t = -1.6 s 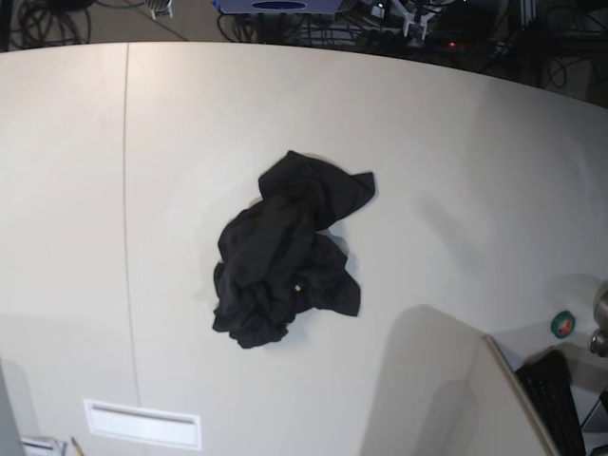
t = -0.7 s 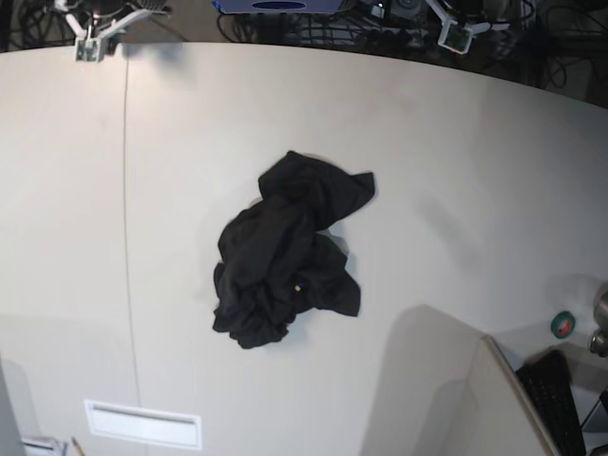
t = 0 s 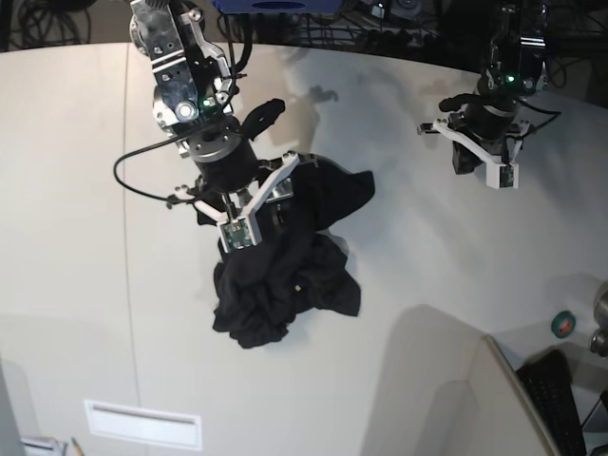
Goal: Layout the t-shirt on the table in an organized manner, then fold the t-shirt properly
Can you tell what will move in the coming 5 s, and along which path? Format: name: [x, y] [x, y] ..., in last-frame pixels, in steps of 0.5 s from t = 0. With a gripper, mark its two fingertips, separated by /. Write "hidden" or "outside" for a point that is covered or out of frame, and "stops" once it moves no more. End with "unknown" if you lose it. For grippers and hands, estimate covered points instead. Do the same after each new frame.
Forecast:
black t-shirt: [287, 251] [282, 252] [277, 253] [234, 261] [230, 263] [241, 266] [264, 261] [274, 259] [274, 259] [271, 254] [255, 261]
robot's left gripper: [458, 170]/[458, 170] [477, 182]/[444, 182] [477, 177]/[449, 179] [452, 197]/[423, 197] [304, 206]/[275, 195] [352, 198]/[318, 187] [489, 183]/[456, 183] [419, 227]/[373, 221] [337, 258]/[294, 257] [348, 270]/[346, 270] [394, 334]/[392, 334]
robot's right gripper: [279, 236]/[247, 243] [278, 244]/[241, 250] [183, 293]/[180, 292] [72, 285]/[69, 284] [72, 321]/[69, 320] [253, 451]/[249, 452] [334, 433]/[310, 438] [178, 266]/[140, 262] [251, 170]/[214, 176] [218, 197]/[216, 197] [118, 251]/[116, 251]

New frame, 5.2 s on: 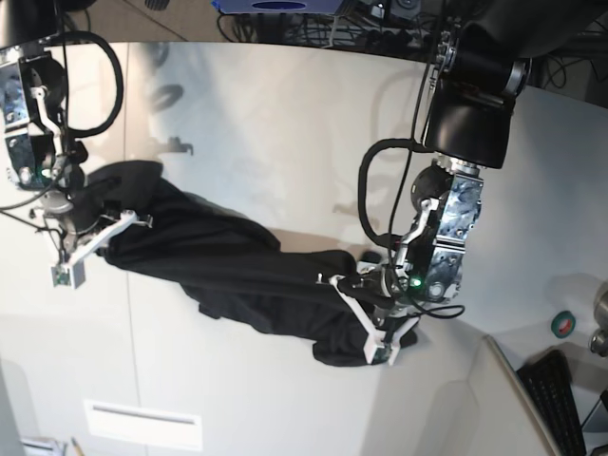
black t-shirt: [245, 269] [260, 271] [272, 273] [275, 273] [277, 273] [277, 264] [248, 283] [218, 303] [196, 315] [203, 296] [209, 287]
robot's left gripper: [360, 305]/[358, 304] [372, 281]/[370, 281] [351, 283]/[313, 271] [428, 236]/[378, 232] [399, 242]/[360, 234] [398, 215]/[396, 215] [374, 412]/[371, 412] outside [393, 251]/[391, 250] [411, 225]/[409, 225] [449, 212]/[448, 212]
robot's right gripper: [111, 258]/[109, 258] [126, 180]/[124, 180] [121, 210]/[119, 209] [123, 195]/[121, 195] [125, 190]/[123, 189] [127, 173]/[125, 173] [46, 368]/[44, 367] outside [66, 209]/[65, 209] [79, 213]/[62, 208] [19, 225]/[0, 212]

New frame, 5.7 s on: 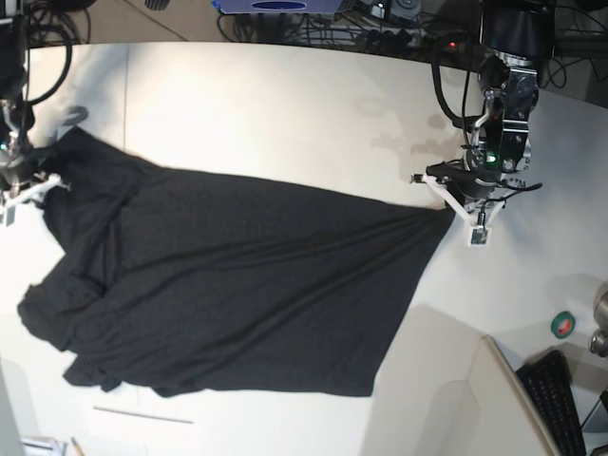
black t-shirt: [218, 277] [214, 262] [214, 258] [219, 254] [219, 252] [217, 248] [213, 243] [213, 241] [213, 241] [213, 241] [212, 234]
robot's left gripper: [450, 208]/[448, 208] [446, 180]/[444, 180] [447, 183]/[445, 182] [465, 187]/[463, 187] [464, 185]/[462, 185] [463, 181]/[461, 181] [461, 172]/[459, 172] stops
robot's right gripper: [44, 204]/[30, 199] [42, 128]/[41, 128] [13, 178]/outside [46, 236]/[21, 222] [58, 213]/[37, 206] [45, 196]/[44, 196] [26, 156]/[26, 155] [18, 214]/outside [50, 191]/[26, 174] [41, 188]/[25, 174] [34, 168]/[33, 167]

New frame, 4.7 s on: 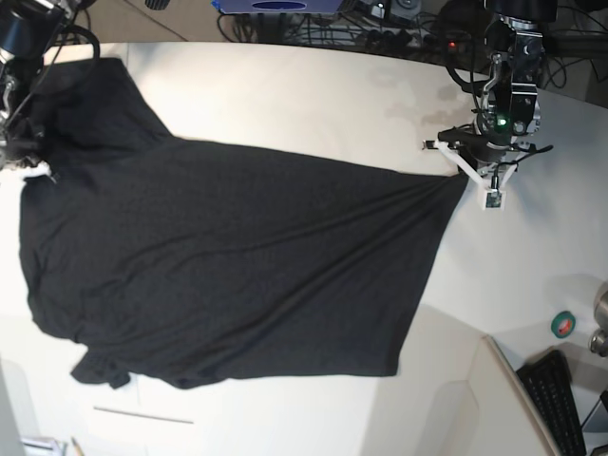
black t-shirt: [213, 241] [211, 229] [207, 297] [169, 382] [161, 380] [207, 290] [205, 268] [211, 254] [213, 248] [206, 267] [205, 279]
robot's left gripper: [463, 174]/[461, 173] [461, 171]/[459, 171] [441, 334]/[439, 334] outside [442, 438]/[439, 438] [455, 227]/[453, 227] [444, 172]/[442, 171] [475, 154]/[473, 154] [475, 150]/[473, 150] [480, 209]/[478, 209] [484, 234]/[482, 235]
robot's right gripper: [33, 180]/[32, 180] [20, 168]/[19, 168] outside outside outside [1, 197]/outside [7, 155]/[6, 155] [5, 135]/[4, 134] outside outside outside

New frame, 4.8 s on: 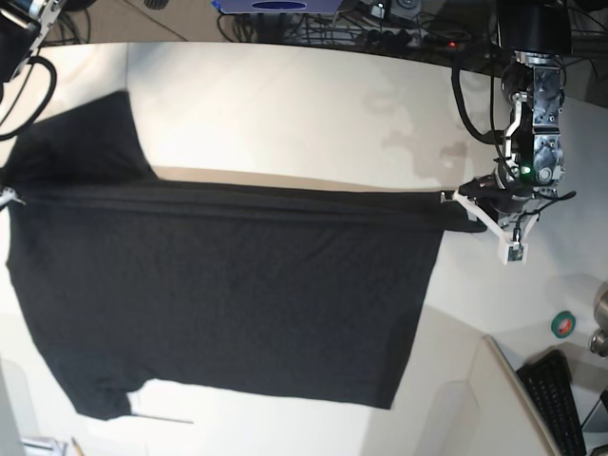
black t-shirt: [204, 276] [207, 283] [208, 283] [208, 283] [208, 283] [208, 282] [213, 290] [214, 294] stops
robot's left gripper: [482, 222]/[480, 223] [484, 246]/[482, 246] [453, 271]/[451, 271] [472, 274]/[437, 272] [513, 212]/[467, 221] [495, 194]/[495, 194] [493, 188]/[493, 188] [493, 171]/[493, 171] [493, 178]/[460, 192] [454, 218]/[419, 241] [430, 220]/[430, 221]
robot's right gripper: outside [9, 242]/[8, 242] [11, 249]/[10, 249] [5, 259]/outside [28, 182]/[2, 166] [29, 168]/[27, 166] outside [8, 336]/[7, 334] [18, 315]/outside [9, 231]/outside [21, 224]/[12, 194]

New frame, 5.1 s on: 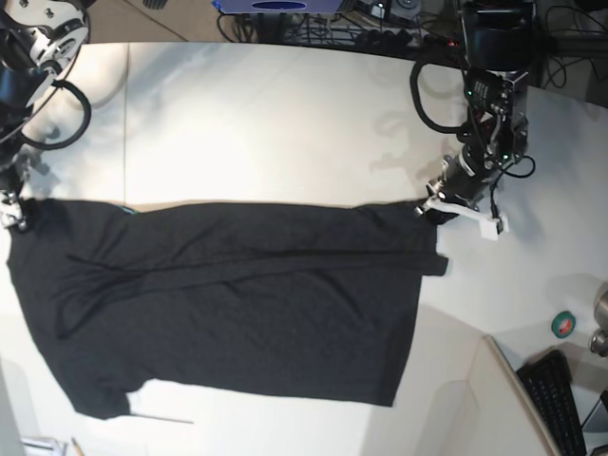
black t-shirt: [212, 297] [223, 276] [235, 234] [244, 203] [246, 187] [247, 178] stops
robot's left gripper: [435, 218]/[434, 219] [466, 204]/[465, 204] [478, 145]/[478, 145] [498, 112]/[497, 112] [499, 103]/[499, 103] [501, 97]/[501, 97] [570, 109]/[534, 124] [566, 118]/[558, 123] [562, 117]/[561, 117] [560, 119]/[560, 119] [527, 134]/[527, 134]
robot's right gripper: [21, 227]/[13, 196] [6, 204]/[5, 202] [8, 146]/[7, 144] [26, 95]/[26, 94] [26, 78]/[25, 77] [21, 82]/[21, 81] [19, 98]/[0, 78] [14, 243]/outside [49, 257]/[26, 242] [46, 258]/[45, 258] [39, 267]/[38, 267]

